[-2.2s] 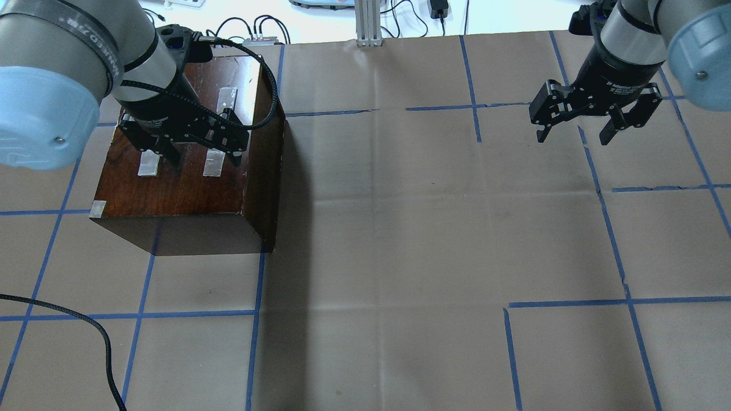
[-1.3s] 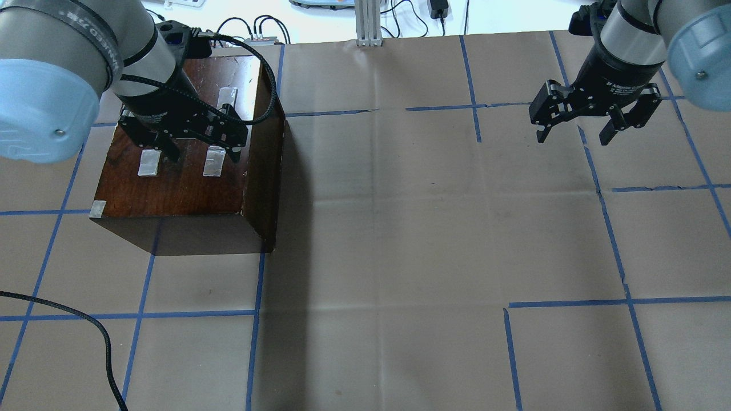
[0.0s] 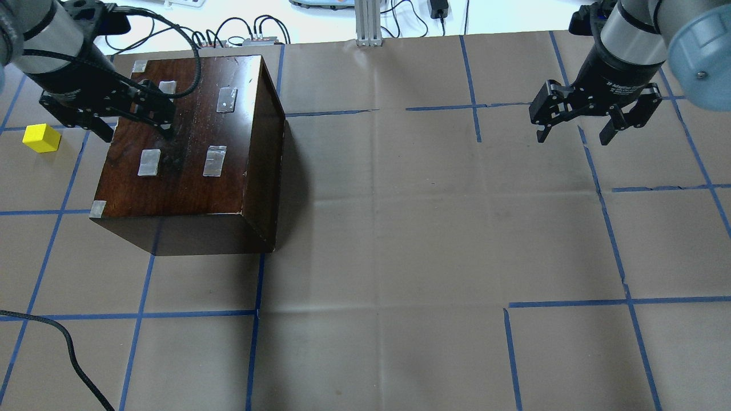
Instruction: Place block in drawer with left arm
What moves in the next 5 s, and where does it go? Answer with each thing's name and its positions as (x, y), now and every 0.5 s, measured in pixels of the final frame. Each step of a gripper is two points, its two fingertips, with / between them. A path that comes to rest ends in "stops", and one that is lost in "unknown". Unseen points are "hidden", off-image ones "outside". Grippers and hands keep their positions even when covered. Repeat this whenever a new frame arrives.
robot's left gripper: (114, 138)/(171, 135) (46, 127)/(100, 123) (19, 109)/(67, 103) (33, 120)/(71, 111) (53, 132)/(86, 122) (72, 148)/(102, 139) (79, 153)/(109, 144) (86, 158)/(115, 149) stops

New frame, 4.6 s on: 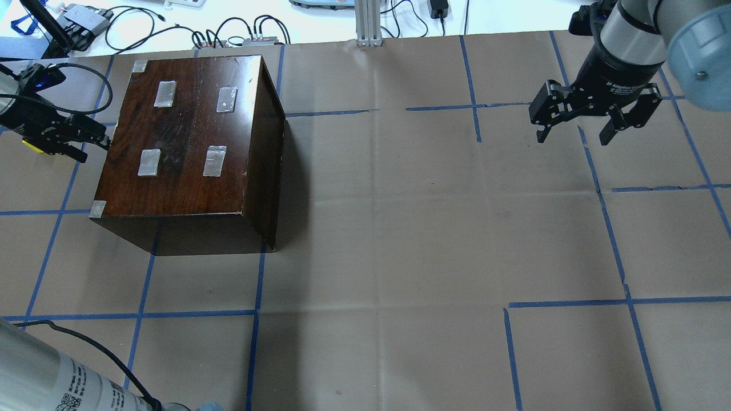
wooden drawer: hidden hidden (169, 152) (161, 153) (154, 153) (144, 154) (136, 154) (129, 155) (120, 157) stops
robot's left gripper: (89, 158)/(118, 150) (88, 156)/(117, 148) (81, 156)/(111, 148) (74, 156)/(106, 150) (62, 159)/(95, 153) (48, 157)/(81, 152) (43, 153)/(77, 149) (35, 154)/(70, 150) (24, 157)/(60, 154) (14, 159)/(50, 156) outside/(30, 142)

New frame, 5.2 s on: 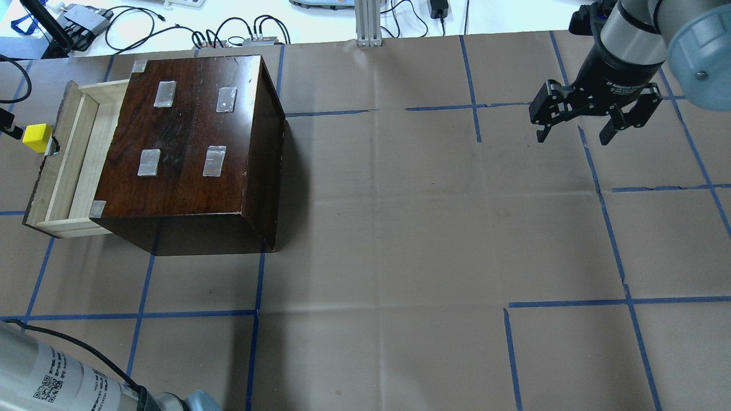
yellow block: (41, 138) (41, 138) (41, 138) (41, 138) (41, 138) (41, 138) (39, 137) (21, 131) (5, 126) hidden (23, 132)
robot's left gripper: outside/(20, 135) outside/(8, 121) outside/(3, 117) outside/(19, 116) (17, 123)/(48, 120) (30, 133)/(60, 129) (38, 135)/(59, 133) (20, 128)/(39, 126) outside outside outside/(20, 131)

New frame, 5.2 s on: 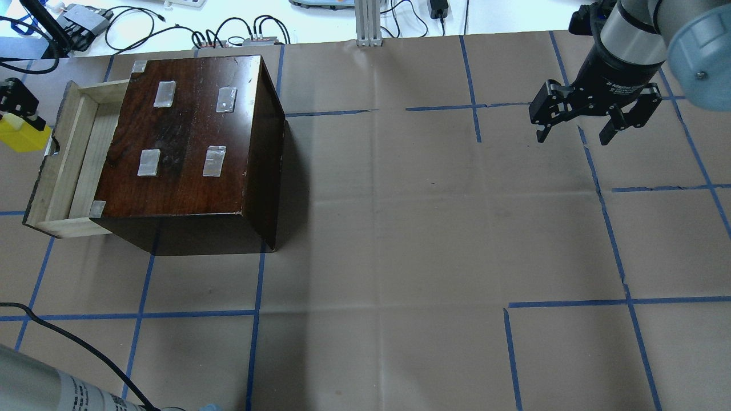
yellow block: (23, 132) (72, 136) (86, 144) (94, 150) stops
robot's left gripper: (16, 132)/(42, 127) (67, 134)/(92, 131) (80, 139)/(104, 136) (61, 130)/(103, 125) (41, 121)/(88, 116) (69, 129)/(121, 122) (126, 141)/(181, 132) (174, 151)/(231, 143) (184, 160)/(241, 152) (185, 160)/(242, 153) (185, 164)/(242, 158)

